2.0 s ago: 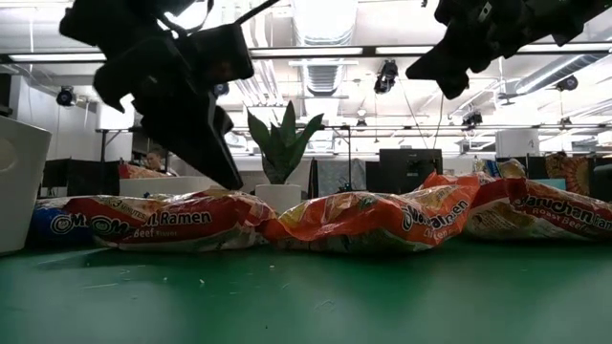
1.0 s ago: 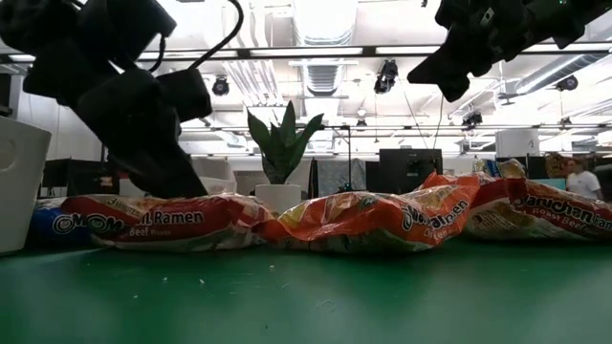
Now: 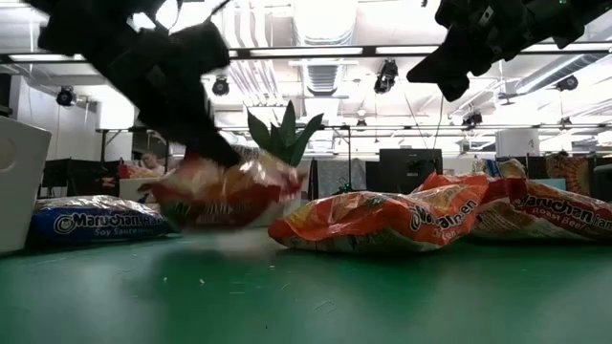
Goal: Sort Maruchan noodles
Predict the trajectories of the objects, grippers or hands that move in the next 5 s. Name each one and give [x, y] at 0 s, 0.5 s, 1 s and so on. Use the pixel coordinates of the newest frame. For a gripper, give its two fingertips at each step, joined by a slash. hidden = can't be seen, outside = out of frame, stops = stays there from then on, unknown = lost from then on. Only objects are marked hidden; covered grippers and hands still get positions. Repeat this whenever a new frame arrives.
red beef ramen packet: [224, 191] [205, 182] [186, 173] [166, 164] [152, 176] [147, 176] stops
robot's left gripper: [236, 155]/[236, 155] [186, 74]/[187, 74] [160, 124]/[160, 124] [174, 156]/[174, 156] [173, 178]/[175, 181] [173, 161]/[178, 170] [185, 126]/[191, 130] [210, 107]/[210, 104] [216, 101]/[220, 103] [217, 63]/[216, 64] [204, 67]/[207, 69]
robot's right gripper: [410, 76]/[410, 76] [410, 76]/[410, 76] [410, 76]/[410, 76] [410, 77]/[410, 77] [410, 77]/[410, 77] [410, 77]/[410, 77] [410, 79]/[410, 79] [405, 104]/[405, 104] [358, 126]/[358, 126] [310, 133]/[310, 133] [266, 174]/[266, 174]

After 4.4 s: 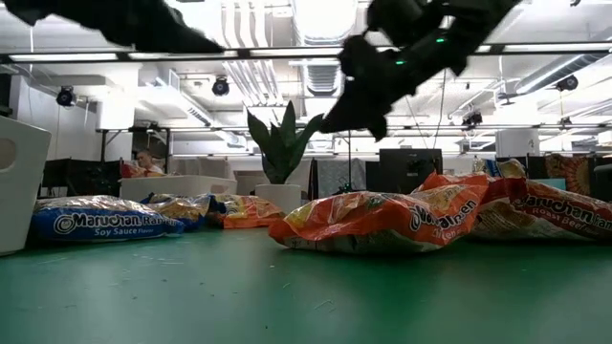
orange chicken ramen packet: [243, 211] [246, 211] [249, 211] [251, 211] [254, 213] [256, 214] [261, 214] [269, 210] stops
robot's left gripper: [222, 51]/[221, 51] [204, 67]/[207, 68] [204, 68]/[206, 70] [205, 67]/[207, 69] [225, 58]/[226, 57] [242, 109]/[248, 102] [256, 146]/[272, 133] [259, 185]/[281, 177] [247, 191]/[264, 185] [247, 192]/[258, 173] [252, 202]/[265, 180]
robot's right gripper: [320, 129]/[320, 129] [273, 168]/[273, 168] [262, 202]/[262, 202] [285, 219]/[285, 219] [321, 172]/[321, 172] [325, 152]/[325, 152] [328, 213]/[328, 213] [337, 232]/[337, 232] stops

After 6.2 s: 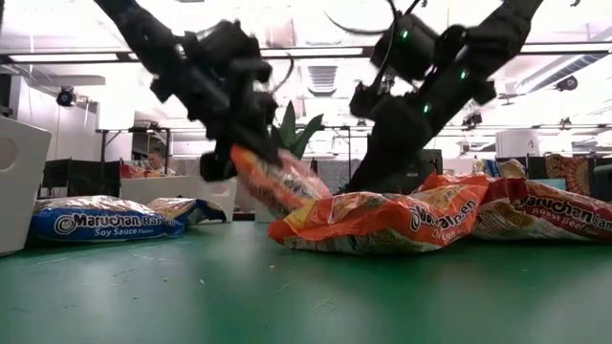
orange chicken ramen packet: [282, 183] [213, 63] hidden hidden hidden hidden hidden hidden hidden hidden hidden
robot's left gripper: [277, 163]/[277, 162] [224, 4]/[224, 4] outside outside outside outside outside outside [273, 19]/[272, 17] [273, 24]/[272, 23] [273, 24]/[272, 23]
robot's right gripper: [349, 190]/[349, 190] [382, 104]/[382, 104] [382, 89]/[382, 89] [379, 110]/[379, 110] [377, 109]/[377, 109] [377, 109]/[377, 109] [383, 114]/[383, 114] [455, 123]/[455, 123] [488, 139]/[482, 142] [485, 187]/[456, 181] [469, 208]/[458, 202]

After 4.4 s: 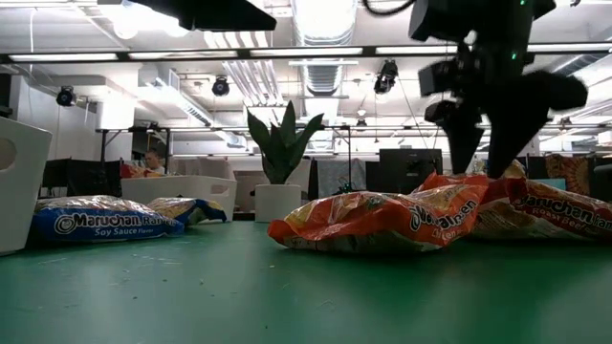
orange chicken ramen packet: [447, 198] [447, 196] [431, 160] [395, 86] [322, 45] [253, 22] [238, 35] [238, 41] [232, 39] [216, 29] hidden
robot's left gripper: [273, 24]/[272, 23] [273, 24]/[272, 23] [272, 23]/[272, 22] outside outside outside outside outside outside outside outside
robot's right gripper: [490, 177]/[460, 174] [471, 209]/[456, 201] [460, 187]/[460, 187] [423, 101]/[423, 101] [330, 15]/[330, 15] [265, 15]/[265, 15] [257, 26]/[257, 26] [260, 30]/[260, 30] [260, 31]/[259, 33] [314, 30]/[307, 56] outside/[352, 22]

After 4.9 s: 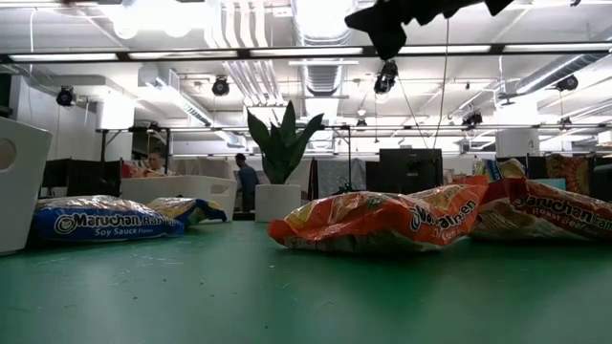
orange chicken ramen packet: hidden [1, 13] hidden [3, 50] [4, 99] [4, 120] [4, 120] [11, 124] [14, 126] stops
white plastic bin: [17, 185] [17, 185] [17, 185] [17, 185] [9, 180] [6, 178] [6, 178] [12, 184] stops
robot's right gripper: outside/[350, 22] [363, 5]/[351, 25] [368, 14]/[356, 34] stops

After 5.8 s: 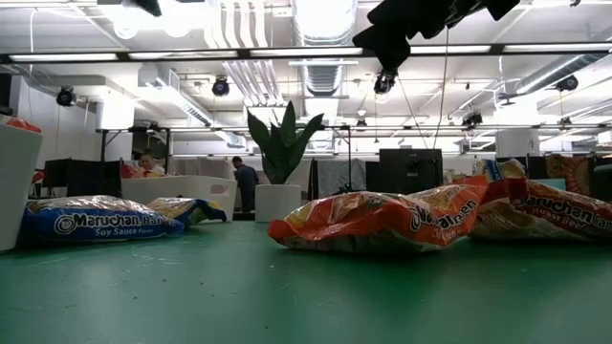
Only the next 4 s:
blue soy sauce ramen packet: [185, 212] [201, 214] [217, 215] [228, 216] [230, 217] [231, 217] [234, 217] [240, 215] [243, 214]
robot's left gripper: [160, 19]/[160, 19] [170, 167]/[170, 167] [180, 204]/[180, 204] [264, 169]/[264, 169] [208, 181]/[208, 181] [210, 151]/[210, 151] [204, 174]/[204, 174] [206, 216]/[206, 216] [223, 217]/[223, 217]
robot's right gripper: [371, 21]/[358, 40] [369, 41]/[360, 59] [372, 94]/[370, 107] [359, 96]/[364, 113] [341, 114]/[351, 135] [286, 157]/[297, 171] [267, 194]/[278, 205] [256, 198]/[267, 211] [250, 207]/[259, 218]

